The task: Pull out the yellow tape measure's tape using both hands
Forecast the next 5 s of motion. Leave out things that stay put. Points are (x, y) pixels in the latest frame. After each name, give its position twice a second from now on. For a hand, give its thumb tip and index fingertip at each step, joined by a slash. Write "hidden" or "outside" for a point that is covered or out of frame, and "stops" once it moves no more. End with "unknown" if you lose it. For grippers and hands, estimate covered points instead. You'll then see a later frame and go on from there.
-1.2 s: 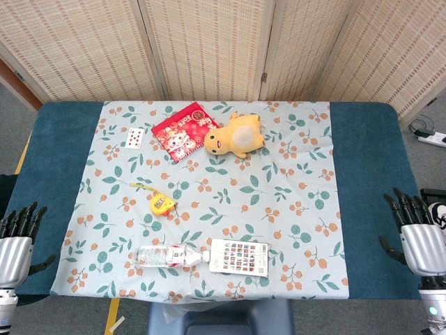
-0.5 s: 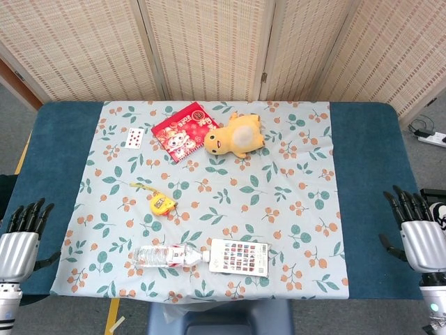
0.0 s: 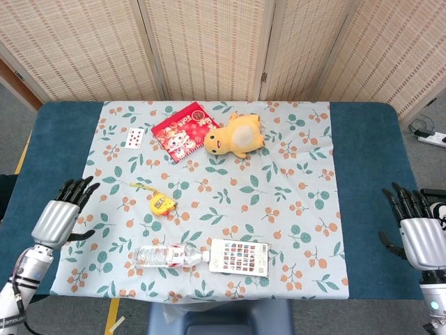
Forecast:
yellow tape measure: (162, 204) (162, 204) (162, 204) (162, 205) (162, 207) (162, 209) (169, 207) (180, 203) (203, 207) (211, 208) (213, 209)
left robot hand: (94, 231)/(99, 184) (132, 219)/(149, 181) (146, 219)/(169, 188) (151, 218)/(170, 191) (150, 219)/(166, 195) (152, 219)/(165, 197) (160, 218)/(172, 195) (174, 215)/(183, 191) (195, 218)/(206, 195) (203, 220)/(214, 196) (206, 221)/(216, 197)
right robot hand: (380, 232)/(383, 189) (382, 234)/(385, 191) (383, 236)/(387, 193) (383, 237)/(387, 194) (384, 237)/(389, 194) (385, 237)/(390, 194) (366, 231)/(367, 191) (332, 221)/(326, 186) (271, 215)/(262, 194) (245, 215)/(237, 198) (238, 215)/(231, 200)

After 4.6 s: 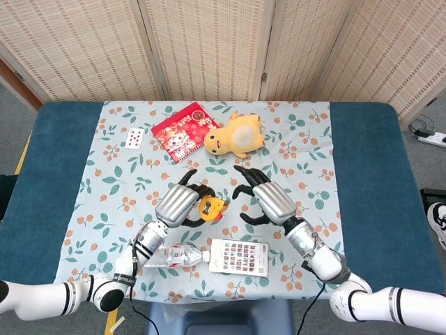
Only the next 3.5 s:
yellow tape measure: (212, 209) (214, 209) (215, 210) (215, 210) (216, 211) (207, 207) (192, 200) (176, 196)
left robot hand: (204, 221)/(215, 196) (206, 221)/(217, 197) (207, 222)/(218, 198) (208, 222)/(218, 198) (209, 222)/(220, 199) (200, 218)/(210, 195) (186, 212)/(194, 189) (170, 207)/(178, 185)
right robot hand: (241, 214)/(233, 198) (238, 215)/(230, 200) (235, 216)/(229, 203) (235, 215)/(233, 208) (234, 213)/(235, 209) (241, 212)/(243, 208) (254, 211)/(257, 208) (284, 217)/(287, 214)

